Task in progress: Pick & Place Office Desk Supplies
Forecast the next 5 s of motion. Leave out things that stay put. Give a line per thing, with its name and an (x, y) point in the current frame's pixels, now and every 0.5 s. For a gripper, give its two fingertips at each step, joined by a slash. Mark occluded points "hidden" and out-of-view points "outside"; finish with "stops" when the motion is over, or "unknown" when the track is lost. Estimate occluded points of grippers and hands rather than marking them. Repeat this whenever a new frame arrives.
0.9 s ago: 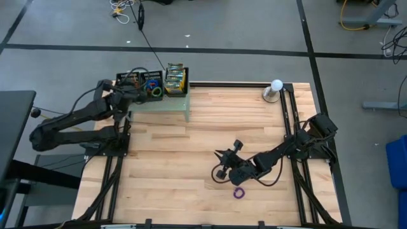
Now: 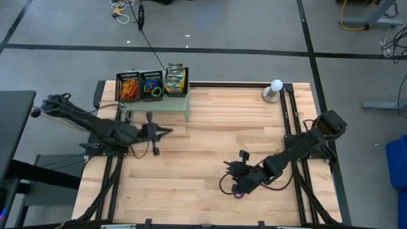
purple ring: (239, 193) (239, 192) (237, 188) (220, 154) (213, 153) (209, 153) (178, 128) (163, 106) (153, 86) stops
robot's left gripper: (172, 128)/(172, 128) (182, 152)/(182, 153) (186, 156)/(186, 156) (194, 146)/(194, 149) (206, 147)/(207, 156) (206, 151)/(206, 152) (179, 127)/(179, 127) (139, 86)/(139, 87) (147, 79)/(148, 79) (151, 77)/(153, 78) (147, 76)/(153, 80)
robot's right gripper: (225, 171)/(225, 168) (239, 190)/(240, 184) (239, 188)/(239, 186) (223, 154)/(223, 154) (214, 151)/(214, 150) (212, 154)/(213, 153) stops

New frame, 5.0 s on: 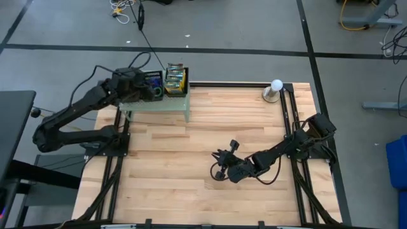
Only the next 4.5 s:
robot's left gripper: (147, 76)/(153, 80) (166, 106)/(167, 106) (164, 123)/(164, 123) (157, 115)/(157, 115) (156, 117)/(156, 117) (157, 111)/(157, 111) (160, 117)/(160, 118) stops
robot's right gripper: (212, 154)/(213, 153) (211, 150)/(211, 150) (212, 123)/(212, 123) (241, 113)/(241, 113) (258, 117)/(258, 117) stops

